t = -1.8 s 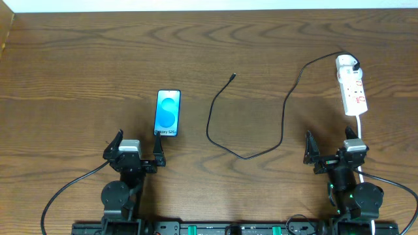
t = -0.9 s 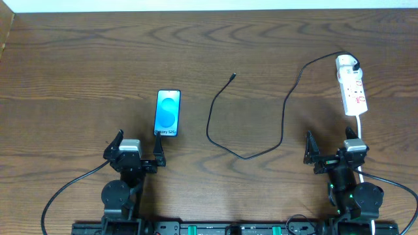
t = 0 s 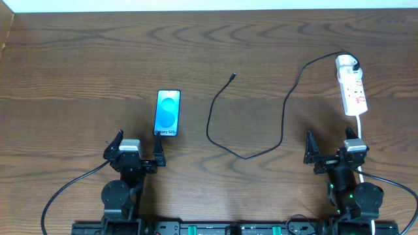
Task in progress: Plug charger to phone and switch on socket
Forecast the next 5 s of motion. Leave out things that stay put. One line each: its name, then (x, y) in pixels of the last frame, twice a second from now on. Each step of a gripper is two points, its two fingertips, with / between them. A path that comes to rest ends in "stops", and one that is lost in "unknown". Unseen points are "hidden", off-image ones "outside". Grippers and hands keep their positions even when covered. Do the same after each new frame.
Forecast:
robot's left gripper: (124, 132)/(158, 133) (124, 132)/(158, 133) (124, 132)/(158, 133) (124, 132)/(158, 133) (124, 132)/(158, 133) (123, 132)/(157, 133) (119, 129)/(155, 130) (117, 109)/(154, 111) (132, 86)/(166, 89) (148, 99)/(177, 100) (150, 109)/(179, 108)

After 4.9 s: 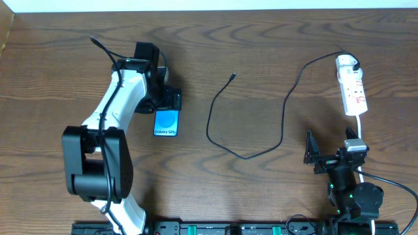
robot's left gripper: (150, 107)/(179, 107) (151, 108)/(179, 106) (153, 109)/(180, 107) (156, 109)/(183, 108) (156, 110)/(182, 109) (156, 111)/(179, 110) (154, 114)/(181, 114) (154, 115)/(180, 114) (156, 115)/(178, 114) (157, 114)/(177, 114) (156, 108)/(177, 107)

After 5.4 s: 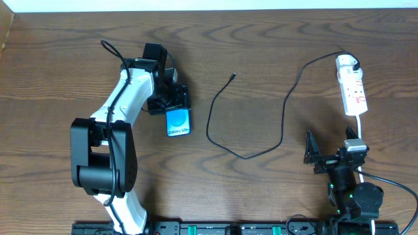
blue-screen phone: (176, 113) (190, 114) (199, 112) (207, 109) (212, 107) (213, 105) (214, 105) (214, 104) (214, 102) (207, 99) (207, 99)
robot's left gripper: (169, 110)/(189, 107) (182, 113)/(200, 103) (198, 113)/(212, 99) (206, 112)/(217, 93) (209, 111)/(218, 90) (211, 111)/(219, 89) (212, 111)/(219, 88) (212, 111)/(219, 88) (212, 110)/(219, 86) (205, 106)/(211, 83) (205, 106)/(211, 83)

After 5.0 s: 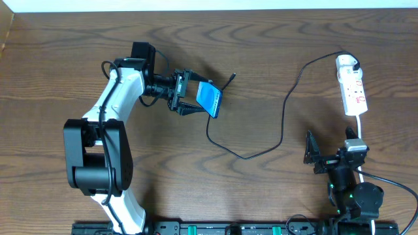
blue-screen phone: (207, 99) (207, 99) (207, 99) (207, 99) (207, 99) (207, 99) (206, 99) (206, 98) (201, 94) (196, 93) (195, 93)
robot's left gripper: (205, 106)/(211, 83) (205, 106)/(211, 83) (205, 106)/(211, 83) (205, 106)/(211, 83) (205, 106)/(211, 82) (205, 106)/(211, 83) (205, 106)/(211, 83) (205, 106)/(211, 83) (200, 104)/(206, 81) (195, 103)/(199, 80) (195, 103)/(199, 80)
robot's right gripper: (309, 132)/(345, 128) (303, 133)/(337, 127) (302, 128)/(335, 122) (297, 118)/(328, 111) (291, 112)/(319, 104) (286, 114)/(312, 105) (286, 105)/(310, 101) (288, 89)/(313, 88) (275, 75)/(295, 78) (228, 83)/(242, 85) (207, 93)/(219, 94)

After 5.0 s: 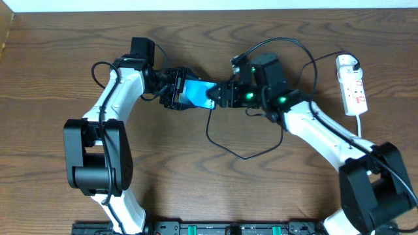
blue-screen phone: (195, 93) (196, 94) (197, 93) (203, 86) (225, 58) (219, 50) (214, 49) (210, 54) (208, 54) (205, 51) (203, 51)
robot's left gripper: (195, 103)/(199, 80) (196, 104)/(201, 81) (196, 103)/(201, 81) (197, 99)/(203, 77) (202, 70)/(208, 52) (203, 61)/(207, 41) (202, 55)/(204, 40) (206, 50)/(207, 38) (209, 47)/(209, 42) (209, 45)/(209, 44) (203, 45)/(203, 44)
robot's right gripper: (207, 93)/(219, 94) (201, 95)/(209, 95) (206, 94)/(206, 94) (214, 88)/(214, 88) (233, 59)/(233, 59) (228, 48)/(228, 48) (218, 53)/(218, 53) (213, 56)/(213, 56) (214, 55)/(214, 55) (214, 51)/(214, 57) (218, 55)/(224, 75)

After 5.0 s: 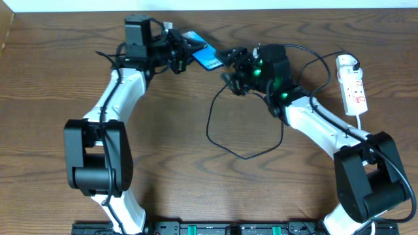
blue-screen phone: (203, 51) (178, 51) (165, 50) stops
black charger cable: (283, 108) (283, 108) (283, 108) (283, 108) (283, 108) (283, 109) (288, 112) (292, 114) stops
robot's left gripper: (203, 45)/(203, 44) (182, 45)/(182, 44) (169, 44)/(169, 43) stops
robot's right gripper: (218, 55)/(224, 75) (233, 85)/(247, 94) (240, 74)/(256, 77) (231, 60)/(242, 61) (224, 79)/(233, 80) (224, 82)/(232, 83) (228, 84)/(228, 84) (234, 96)/(235, 95) (225, 97)/(235, 95) (232, 96)/(232, 96) (228, 94)/(228, 94)

